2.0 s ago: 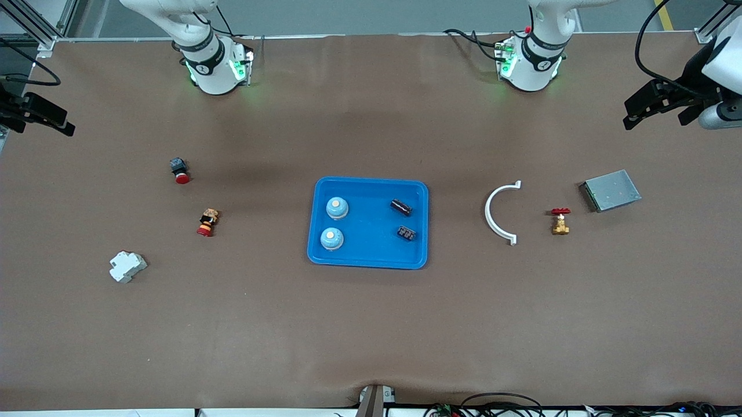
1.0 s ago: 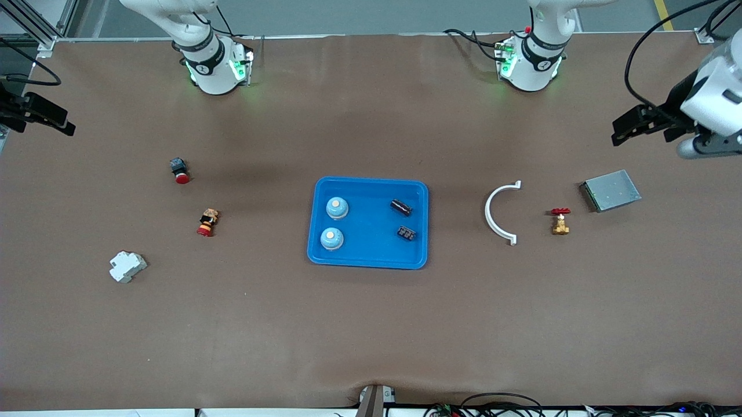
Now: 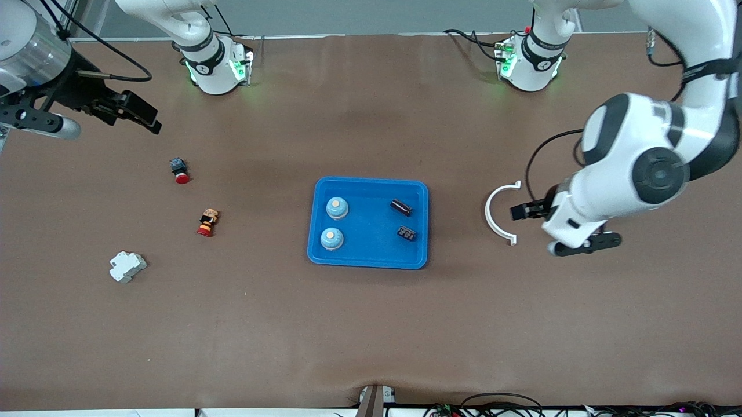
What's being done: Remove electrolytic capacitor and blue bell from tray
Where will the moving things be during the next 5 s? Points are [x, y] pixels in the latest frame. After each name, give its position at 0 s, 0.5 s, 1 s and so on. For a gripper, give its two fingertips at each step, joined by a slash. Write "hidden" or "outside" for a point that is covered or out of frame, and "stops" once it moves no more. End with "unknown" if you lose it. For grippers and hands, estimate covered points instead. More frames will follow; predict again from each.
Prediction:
robot's left gripper: [517, 215]/[555, 208] [429, 230]/[458, 213] [404, 227]/[425, 209] [393, 224]/[408, 206] [393, 220]/[407, 203] [398, 218]/[405, 210] [418, 223]/[426, 214] [479, 229]/[489, 221] [530, 232]/[540, 225] [571, 231]/[581, 225] [564, 234]/[573, 227]
robot's right gripper: [117, 122]/[158, 130] [133, 153]/[170, 162] [123, 159]/[158, 170] [157, 173]/[192, 182] [210, 166]/[247, 175] [247, 175]/[282, 182] [284, 183]/[318, 191] [301, 191]/[333, 198] [312, 195]/[343, 201] [316, 201]/[346, 207] [322, 203]/[351, 208]

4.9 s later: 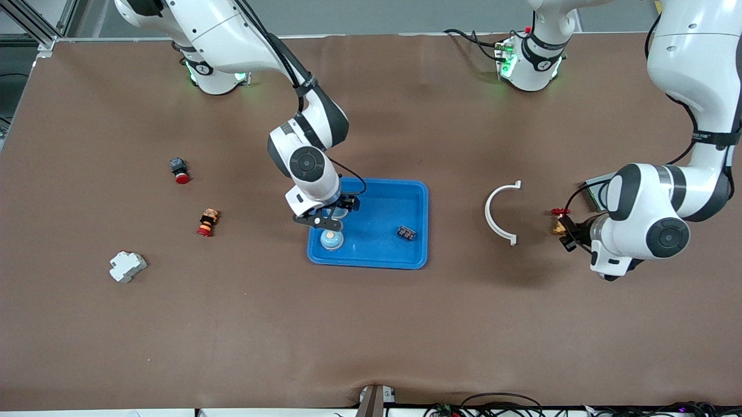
blue bell: [336, 207] [336, 207] [336, 207] [336, 207] [324, 209] [261, 219] [204, 230] [161, 240] [164, 243] stops
robot's left gripper: [567, 234]/[576, 228] [548, 231]/[555, 223] [538, 228]/[546, 221] [521, 234]/[542, 216] [536, 245]/[561, 223] [496, 243]/[524, 224] [435, 247]/[457, 224] [402, 249]/[416, 231] [395, 242]/[408, 226] [401, 236]/[408, 228] [415, 237]/[423, 228]
robot's right gripper: [320, 203]/[350, 208] [325, 204]/[354, 209] [324, 204]/[352, 209] [328, 207]/[347, 210] [324, 207]/[344, 211] [232, 219]/[255, 218] [152, 234]/[174, 227] [149, 243]/[170, 234] [153, 247]/[172, 237] [156, 247]/[174, 237] [150, 248]/[177, 235]

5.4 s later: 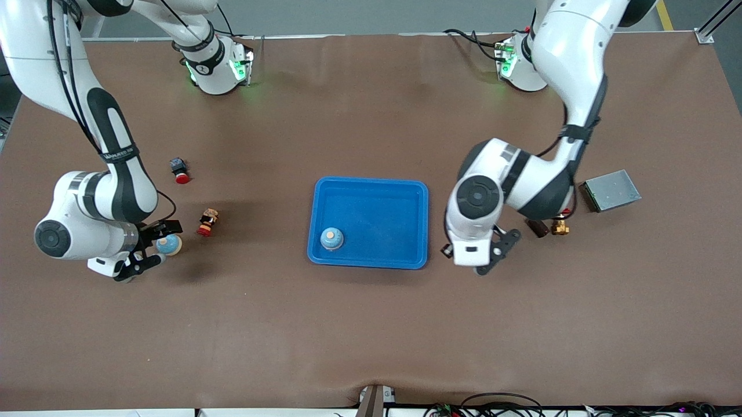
black electrolytic capacitor: hidden hidden [570, 247] [590, 245] [602, 243] stops
robot's left gripper: [457, 246]/[465, 237] [516, 249]/[525, 241] [563, 250]/[572, 243] [585, 246]/[594, 240] [596, 245]/[606, 240] [591, 252]/[615, 239] [611, 258]/[643, 242] [652, 212]/[695, 204] [670, 183]/[714, 174] [672, 160]/[722, 151] [665, 138]/[712, 131]
robot's right gripper: [151, 242]/[179, 230] [182, 233]/[213, 232] [252, 223]/[285, 230] [288, 238]/[320, 241] [304, 238]/[336, 239] [313, 237]/[344, 236] [314, 240]/[345, 239] stops

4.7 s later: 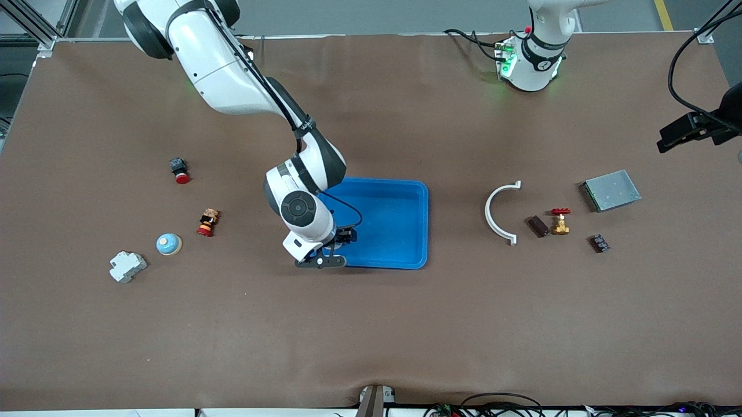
blue bell: [332, 239] [332, 239] [332, 239] [329, 238] [272, 230] [234, 239] [228, 244] stops
robot's left gripper: [662, 149]/[712, 142] [663, 133]/[710, 126] [646, 134]/[693, 129] [622, 138]/[669, 136] [623, 138]/[670, 135] [623, 137]/[670, 135] [621, 137]/[671, 135] [623, 137]/[672, 135] [627, 138]/[677, 134] stops
robot's right gripper: [318, 242]/[348, 241] [318, 243]/[348, 241] [322, 243]/[343, 242] [321, 243]/[342, 242] [262, 235]/[287, 232] [222, 245]/[245, 241] [216, 252]/[237, 247] [220, 254]/[241, 250] [214, 256]/[243, 250] [195, 236]/[227, 229] [116, 190]/[155, 184]

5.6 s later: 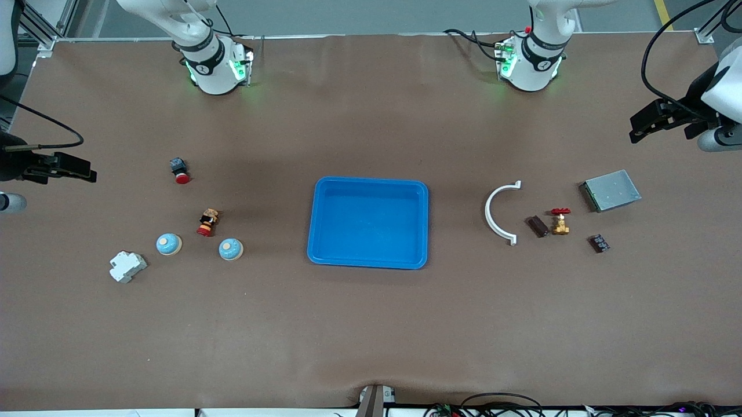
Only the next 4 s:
robot's right gripper: [49, 179]/[94, 178] [50, 181]/[95, 179] [45, 185]/[88, 184] [56, 183]/[99, 181] [50, 182]/[94, 181] [35, 182]/[80, 181] [29, 181]/[74, 184] stops

